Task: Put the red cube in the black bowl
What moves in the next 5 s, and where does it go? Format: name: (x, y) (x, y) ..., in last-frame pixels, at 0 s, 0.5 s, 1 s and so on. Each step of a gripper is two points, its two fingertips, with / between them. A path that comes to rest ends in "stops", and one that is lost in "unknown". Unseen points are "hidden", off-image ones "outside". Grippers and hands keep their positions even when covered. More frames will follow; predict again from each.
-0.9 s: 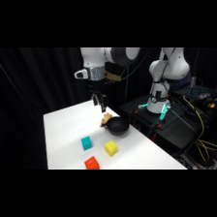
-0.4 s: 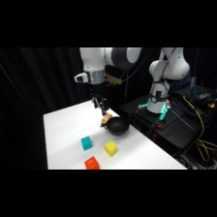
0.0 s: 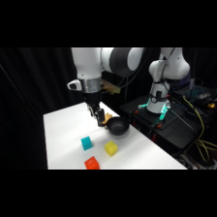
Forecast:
red cube: (92, 165) (92, 165) (92, 165) (92, 165) (92, 165) (90, 164) (87, 159) (92, 142) (99, 131) (105, 120) (112, 115)
gripper: (93, 115)/(100, 125) (92, 131)/(101, 143) (89, 142)/(97, 156) (89, 154)/(97, 170) (88, 157)/(96, 172) (90, 160)/(95, 169) (87, 158)/(91, 166) (92, 139)/(97, 146) (104, 120)/(109, 125) (107, 113)/(110, 117) (112, 115)/(114, 119)

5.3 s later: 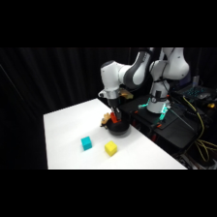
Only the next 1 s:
red cube: (116, 117) (120, 128) (117, 127)
gripper: (115, 116)/(118, 120) (114, 115)/(118, 122) (111, 106)/(114, 113)

